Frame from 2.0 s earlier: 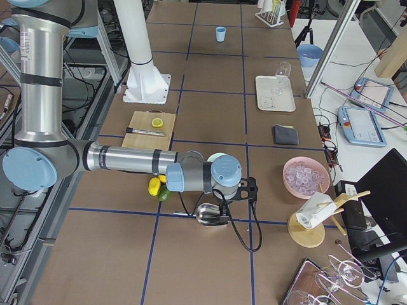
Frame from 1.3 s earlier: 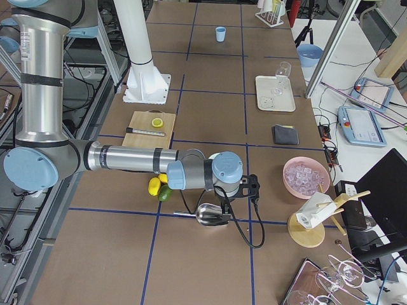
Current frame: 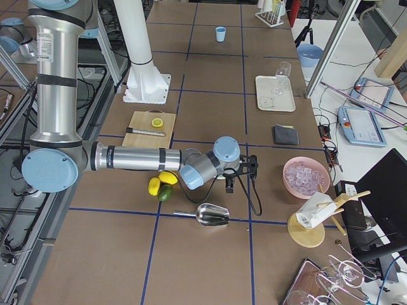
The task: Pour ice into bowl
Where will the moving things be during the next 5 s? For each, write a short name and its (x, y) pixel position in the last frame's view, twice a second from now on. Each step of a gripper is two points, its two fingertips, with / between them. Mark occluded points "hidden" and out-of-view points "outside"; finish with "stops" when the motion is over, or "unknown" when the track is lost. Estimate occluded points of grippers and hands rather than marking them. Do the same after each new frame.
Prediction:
pale green bowl: (218, 166) (218, 166) (218, 166) (216, 168) (218, 155) (221, 138) (227, 111) (233, 85) (231, 68) (225, 63) (224, 63)
robot's left gripper: outside outside outside outside outside outside/(232, 1) (226, 5)/(223, 11) (217, 18)/(216, 22) (213, 26)/(213, 31) (217, 31)/(217, 37) (220, 30)/(219, 37)
robot's right gripper: (231, 168)/(230, 188) (222, 166)/(222, 184) (215, 168)/(215, 185) (211, 176)/(211, 186) (210, 177)/(210, 178) (220, 152)/(220, 153) (233, 123)/(232, 123) (233, 93)/(232, 93) (225, 73)/(225, 74) (220, 70)/(220, 71) (220, 70)/(220, 71)

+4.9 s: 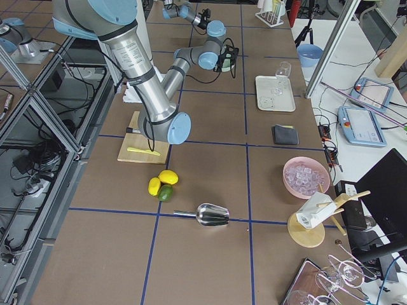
light blue cup: (220, 34) (220, 34) (221, 34) (223, 33) (227, 29) (230, 26) (232, 23) (234, 23) (236, 29) (231, 33) (227, 37)
robot's left gripper: (219, 29)/(219, 36) (220, 33)/(220, 39) (221, 35)/(221, 42) (225, 33)/(225, 40) (227, 32)/(227, 39) (233, 25)/(233, 31) (237, 21)/(236, 27) (237, 21)/(236, 27) (239, 28)/(238, 34) (235, 34)/(233, 43) (233, 33)/(230, 43)
robot's right gripper: (220, 70)/(220, 71) (220, 70)/(220, 71) (220, 70)/(219, 71) (219, 71)/(219, 71) (217, 71)/(217, 71) (217, 71)/(217, 72) (218, 73)/(218, 74) (220, 70)/(218, 74) (227, 62)/(223, 73) (233, 73)/(231, 85) (233, 78)/(232, 91)

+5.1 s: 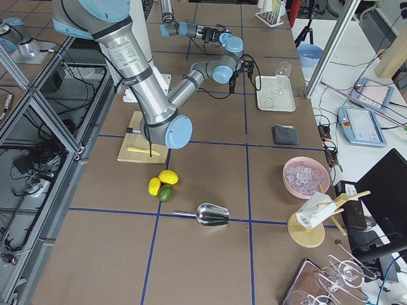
light blue cup: (226, 39) (225, 42) (225, 41) (226, 41) (226, 40) (226, 38) (225, 35) (224, 30) (222, 22) (222, 18) (223, 18)
robot's left gripper: (232, 34)/(229, 44) (231, 36)/(228, 46) (231, 38)/(229, 46) (232, 38)/(230, 44) (231, 39)/(230, 44) (232, 35)/(230, 42) (230, 34)/(227, 40) (230, 27)/(226, 34) (230, 18)/(224, 26) (226, 17)/(222, 25) (226, 18)/(224, 25)
robot's right gripper: (233, 79)/(232, 92) (231, 82)/(231, 96) (231, 82)/(230, 96) (231, 82)/(230, 96) (231, 82)/(230, 95) (230, 81)/(229, 95) (229, 79)/(228, 93) (228, 78)/(227, 91) (226, 76)/(225, 89) (224, 73)/(223, 86) (223, 73)/(222, 86)

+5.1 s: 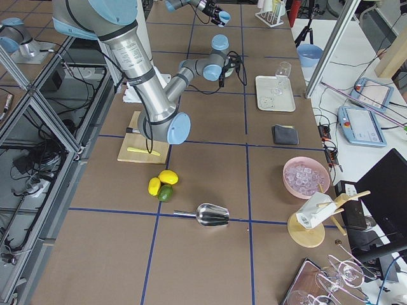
light blue cup: (223, 18) (225, 23) (224, 27) (223, 31) (222, 34) stops
robot's left gripper: (227, 18)/(225, 24) (228, 22)/(228, 27) (227, 28)/(228, 33) (225, 32)/(226, 37) (224, 31)/(225, 37) (224, 28)/(225, 33) (225, 20)/(226, 26) (232, 10)/(232, 17) (235, 5)/(235, 13) stops
robot's right gripper: (223, 73)/(222, 86) (222, 72)/(221, 85) (220, 71)/(219, 84) (219, 70)/(218, 83) (218, 70)/(217, 82) (216, 70)/(215, 83) (218, 68)/(216, 80) (222, 66)/(220, 77) (221, 70)/(220, 80) (221, 75)/(220, 79) (221, 73)/(221, 74)

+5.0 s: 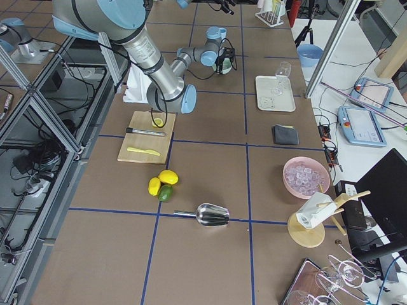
pale green bowl: (222, 65) (224, 68) (227, 71) (226, 97) (222, 122) (219, 140) (215, 158) hidden hidden hidden hidden
robot's left gripper: (235, 5)/(234, 13) (236, 2)/(233, 12) (236, 0)/(232, 10) outside outside outside outside outside outside outside outside
robot's right gripper: (221, 73)/(221, 74) (223, 65)/(222, 66) (226, 77)/(226, 77) (227, 103)/(227, 104) (221, 146)/(221, 146) (216, 166)/(216, 167) (219, 171)/(220, 182) (223, 179)/(228, 198) (214, 183)/(218, 205) (217, 181)/(221, 204) (217, 185)/(220, 208)

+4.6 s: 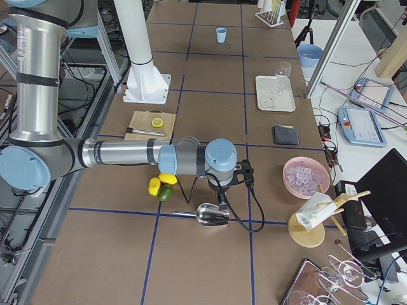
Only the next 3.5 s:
robot's right gripper: (217, 181)/(221, 204) (217, 186)/(220, 209) (216, 189)/(219, 212) (216, 189)/(219, 212) (217, 189)/(220, 212) (222, 191)/(223, 214) stops

